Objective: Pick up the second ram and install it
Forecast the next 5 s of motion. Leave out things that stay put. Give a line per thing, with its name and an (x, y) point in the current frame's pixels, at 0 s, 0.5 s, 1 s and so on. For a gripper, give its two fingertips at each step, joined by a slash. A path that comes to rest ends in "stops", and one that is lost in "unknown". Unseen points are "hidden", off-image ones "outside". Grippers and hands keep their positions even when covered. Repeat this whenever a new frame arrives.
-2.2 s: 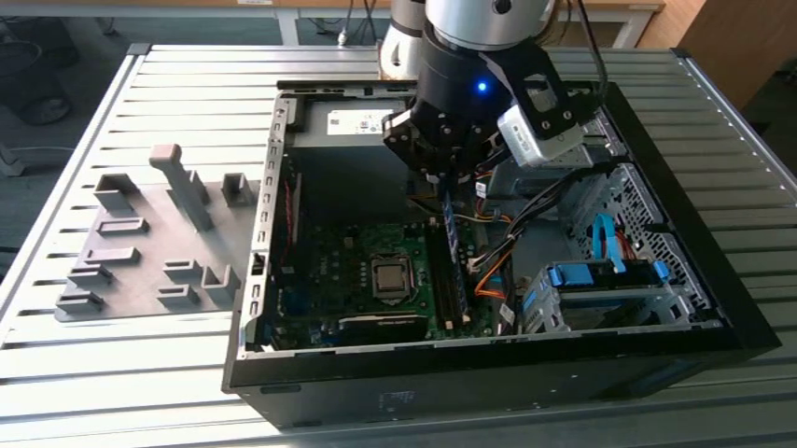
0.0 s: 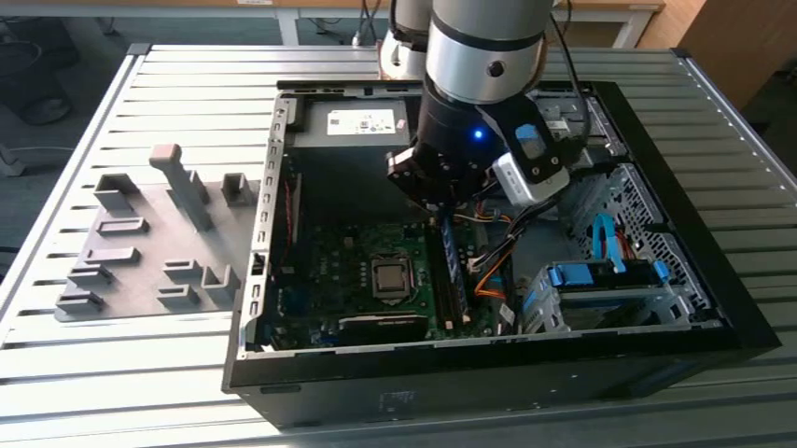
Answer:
gripper: (443, 221)/(440, 221) (442, 226)/(439, 226) (442, 230)/(438, 231) (443, 235)/(440, 235) (444, 239)/(440, 239) (443, 242)/(440, 243) (443, 243)/(440, 243) (443, 246)/(439, 246) (442, 250)/(438, 250) stops

